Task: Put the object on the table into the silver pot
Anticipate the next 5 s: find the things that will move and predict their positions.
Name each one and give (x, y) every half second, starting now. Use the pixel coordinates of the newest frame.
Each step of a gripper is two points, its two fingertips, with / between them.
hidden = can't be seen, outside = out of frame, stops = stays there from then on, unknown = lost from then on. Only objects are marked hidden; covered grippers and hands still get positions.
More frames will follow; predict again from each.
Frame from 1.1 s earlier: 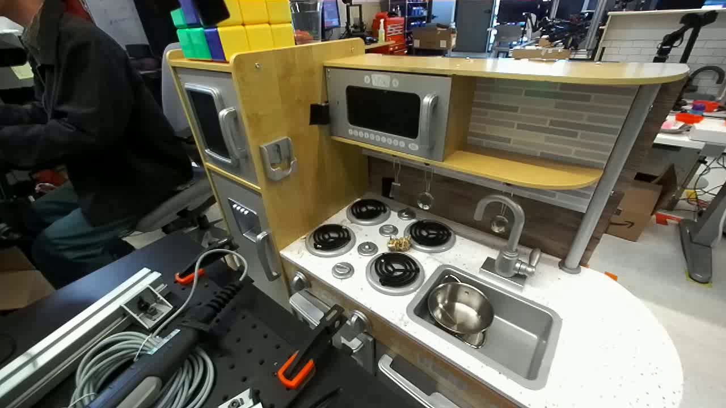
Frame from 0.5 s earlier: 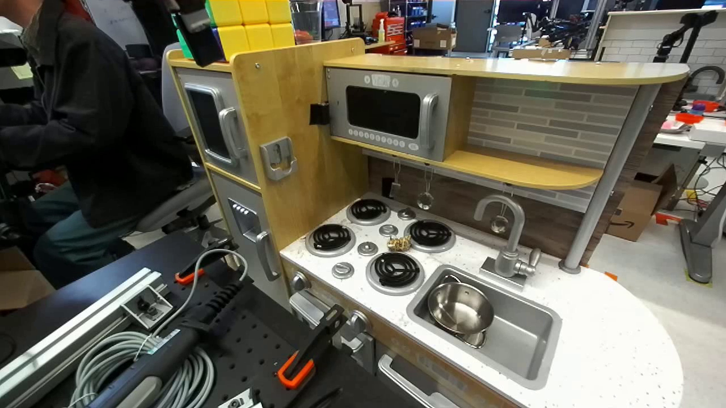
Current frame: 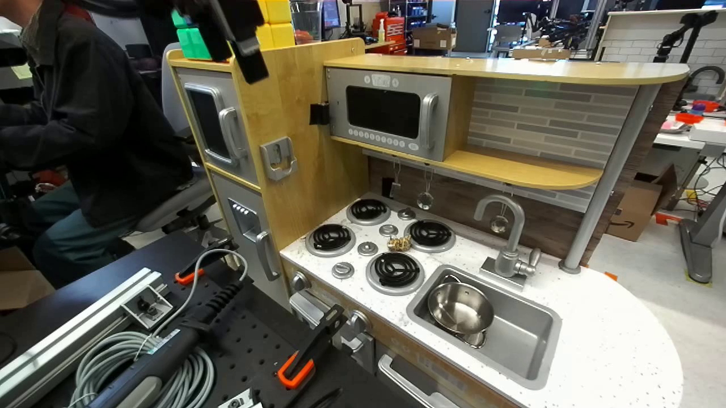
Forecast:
gripper: (258, 80)/(226, 61) (328, 176)/(308, 150) (339, 192)/(311, 169) (371, 199)/(318, 184) (375, 193)/(321, 181) (394, 230)/(351, 217) (396, 246)/(366, 232) (407, 238)/(381, 228) (413, 240)/(390, 231) (414, 238)/(404, 233) (412, 238)/(411, 237)

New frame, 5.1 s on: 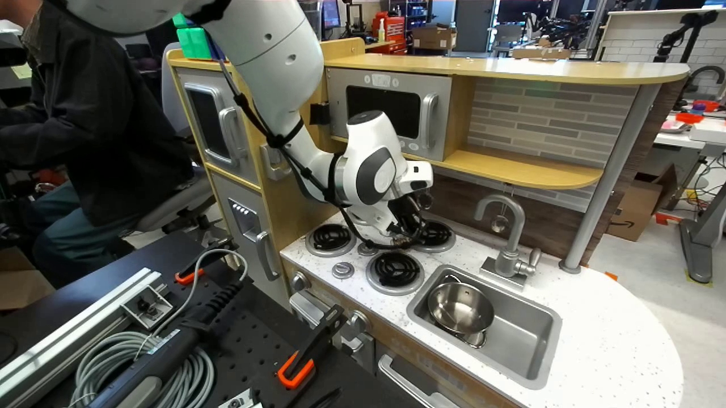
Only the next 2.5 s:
small spotted toy leopard: (403, 240) (456, 227) (471, 263) (451, 283) (453, 307) (453, 307)
gripper: (415, 239)/(414, 239) (478, 227)/(477, 226) (491, 268)/(489, 267) (473, 288)/(464, 279) (467, 294)/(440, 270) (470, 221)/(425, 196)

